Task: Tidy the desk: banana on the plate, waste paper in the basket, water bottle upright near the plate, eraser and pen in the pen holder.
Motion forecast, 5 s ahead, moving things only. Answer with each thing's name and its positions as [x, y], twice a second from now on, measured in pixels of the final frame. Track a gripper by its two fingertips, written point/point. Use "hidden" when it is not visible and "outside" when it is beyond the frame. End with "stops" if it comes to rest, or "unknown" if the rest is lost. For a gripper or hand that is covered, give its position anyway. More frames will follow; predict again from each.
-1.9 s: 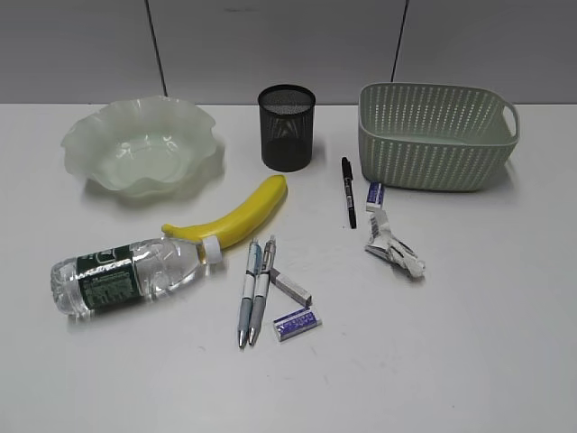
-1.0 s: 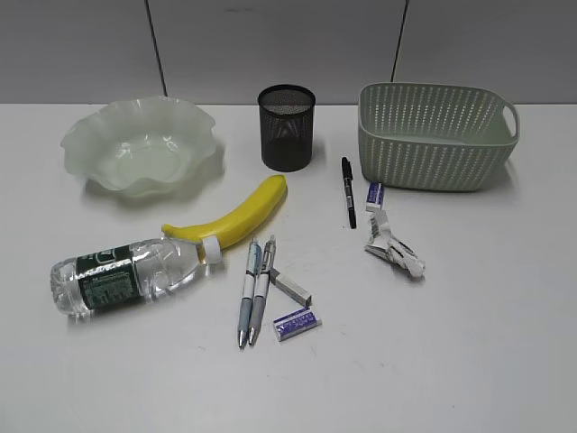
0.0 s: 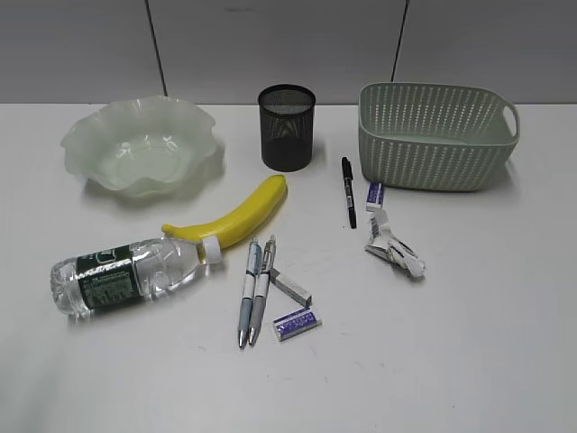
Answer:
yellow banana: [234, 219] [234, 219] [234, 219] [234, 219] [238, 211] [255, 177] [265, 125] [152, 57] [122, 100] [148, 128] [159, 141]
robot's left gripper: outside outside/[6, 45] [178, 116]/[206, 120] [244, 165]/[275, 173] [239, 198]/[269, 209] [263, 207]/[281, 215] [286, 110]/[308, 119] [177, 41]/[200, 53] [143, 84]/[165, 87] [148, 101]/[173, 104] [83, 44]/[116, 50]

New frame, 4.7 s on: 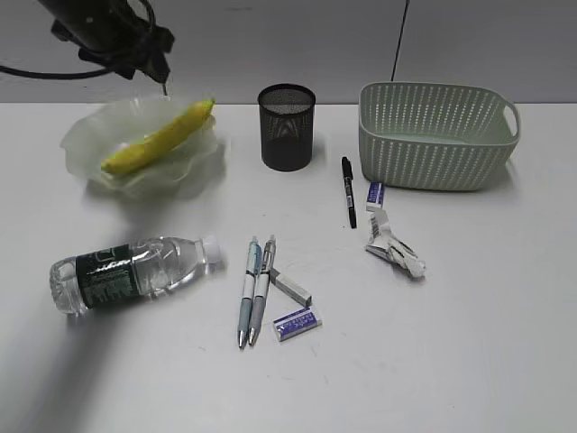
crumpled waste paper: [393, 246] [393, 246] [393, 246] [393, 246] [393, 246] [393, 246] [393, 246] [394, 246] [394, 224] [384, 114] [390, 128]
robot's left gripper: [136, 75]/[164, 79] outside outside stops
robot's right gripper: outside outside outside outside outside [544, 168]/[572, 147] [394, 225]/[425, 203] [384, 259]/[411, 238] [395, 260]/[402, 255] [394, 101]/[403, 96] [417, 103]/[429, 99]

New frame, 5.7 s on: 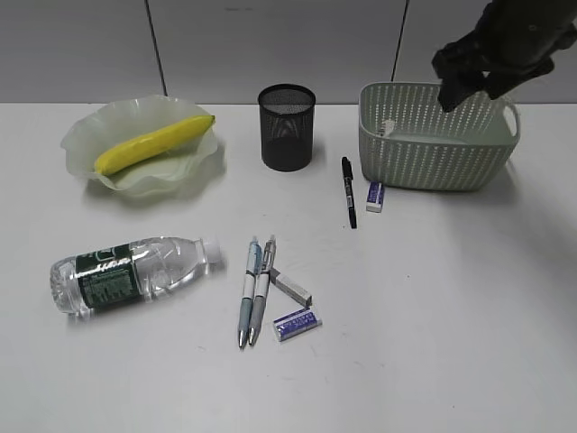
clear water bottle with green label: [133, 274] [133, 274] [133, 274] [133, 274] [133, 274] [133, 274] [130, 273] [127, 271] [126, 275] [144, 248] [147, 224]
robot's left gripper: outside outside outside outside outside [106, 188]/[131, 211] [153, 234]/[169, 271] [156, 249]/[171, 285] [153, 257]/[166, 289] [160, 212]/[177, 238] [113, 191]/[137, 207]
robot's right gripper: [449, 103]/[492, 93] outside outside outside stops

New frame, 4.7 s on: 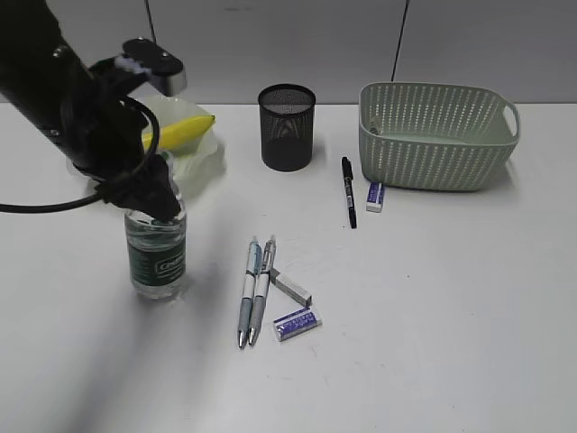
clear water bottle with green label: [156, 230] [141, 221] [142, 222] [124, 215] [114, 210] stops
robot's left gripper: [147, 191]/[167, 212] [118, 186]/[144, 200] [121, 184]/[147, 197] [106, 181]/[131, 197] [96, 177]/[122, 193] [88, 158]/[126, 180] [10, 105]/[54, 125] outside outside stops
robot's right gripper: outside outside outside outside outside outside outside outside outside outside [429, 130]/[468, 121]

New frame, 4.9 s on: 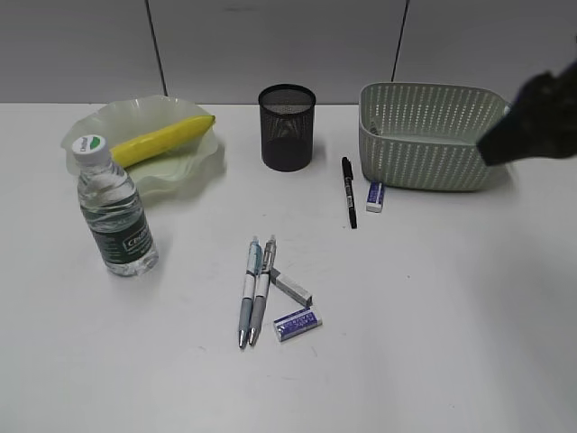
black marker pen: [349, 191] [349, 191] [349, 191] [349, 191] [348, 170] [339, 83] [304, 48] [285, 31] [286, 37] [287, 43] [287, 51]
robot's right gripper: [484, 146]/[523, 132] [335, 143]/[370, 141] [334, 205]/[366, 200] [339, 220]/[364, 215] [346, 198]/[352, 197] [342, 112]/[349, 111] [308, 38]/[314, 37] [274, 68]/[279, 68] [291, 41]/[296, 40] [289, 66]/[294, 65] [284, 82]/[289, 81]

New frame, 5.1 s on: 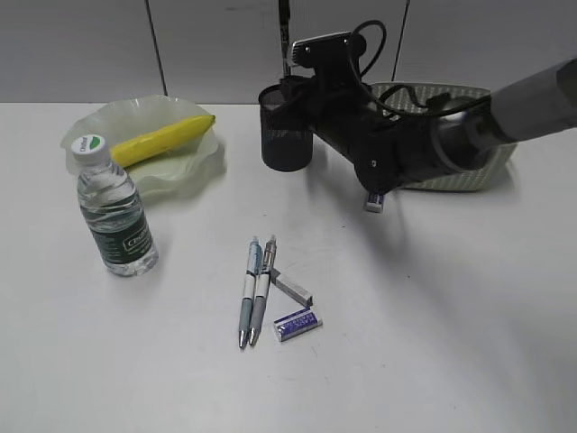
black marker pen: [287, 52] [281, 96] [283, 110] stops
robot's left gripper: outside outside outside outside outside outside [24, 265]/[55, 259] [192, 251]/[222, 250] [227, 268]/[256, 271] [226, 268]/[254, 272] [207, 277]/[234, 283]
robot's right gripper: [286, 87]/[291, 86] [274, 89]/[305, 82] [280, 67]/[315, 58] [340, 124]/[379, 112] [539, 220]/outside outside outside stops

